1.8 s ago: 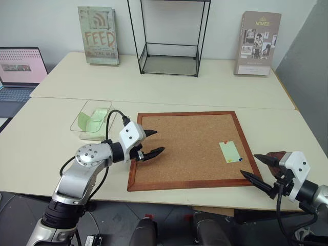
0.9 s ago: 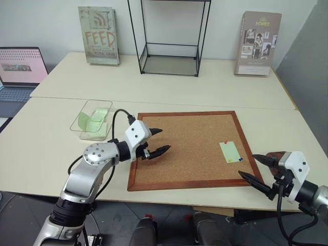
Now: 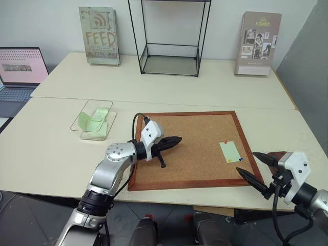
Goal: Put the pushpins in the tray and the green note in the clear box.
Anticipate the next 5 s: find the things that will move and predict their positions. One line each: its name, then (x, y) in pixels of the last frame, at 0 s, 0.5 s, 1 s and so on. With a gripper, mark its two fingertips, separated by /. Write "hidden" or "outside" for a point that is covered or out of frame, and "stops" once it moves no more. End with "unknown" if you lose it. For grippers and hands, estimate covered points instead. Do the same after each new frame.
red pushpin: (225, 142) (228, 142) (228, 143) hidden hidden hidden hidden (289, 159) hidden hidden (289, 159)
left gripper: (182, 138)/(182, 139) (195, 148)/(195, 149) stops
right gripper: (252, 153)/(236, 168) (238, 133)/(223, 143) (233, 137)/(224, 142) (226, 140)/(224, 142) (226, 136)/(225, 137) (246, 138)/(245, 139) (280, 155)/(280, 156) (293, 161)/(287, 164) (287, 152)/(272, 158) (267, 148)/(248, 154) (252, 150)/(238, 154)

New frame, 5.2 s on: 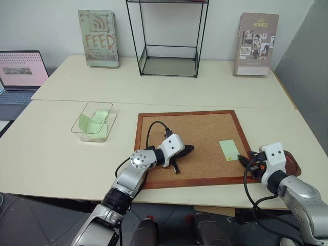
right gripper: (248, 152)/(238, 155) (239, 154)/(238, 156) (242, 151)/(241, 153) (258, 147)/(257, 148) (290, 161)/(289, 163) (289, 164)/(284, 168) (276, 158)/(259, 165) (245, 149)/(228, 157) (236, 152)/(228, 156) (231, 154)/(229, 156) (232, 141)/(231, 143)

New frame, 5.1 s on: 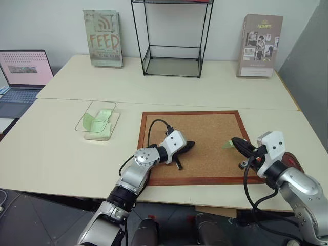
green note: (232, 145) (232, 133) (228, 129) (223, 131) (217, 132) (216, 137) (217, 141) (216, 141) (209, 129) (162, 109) (104, 97)
left gripper: (195, 142)/(195, 143) (204, 131)/(208, 142) (209, 128)/(214, 141) (213, 131)/(215, 139) (216, 134)/(216, 137) (216, 140)/(216, 141) (217, 145)/(217, 146) (215, 145)/(215, 146) (208, 133)/(208, 134) (161, 113)/(162, 114) (102, 100)/(105, 100)
right gripper: (232, 138)/(232, 139) (231, 126)/(231, 127) (227, 122)/(226, 124) (221, 122)/(221, 124) (216, 122)/(216, 124) (249, 136)/(248, 138) (291, 160)/(290, 161) (290, 167)/(286, 169) (287, 140)/(270, 150) (247, 120)/(230, 136) (194, 118)/(186, 137)

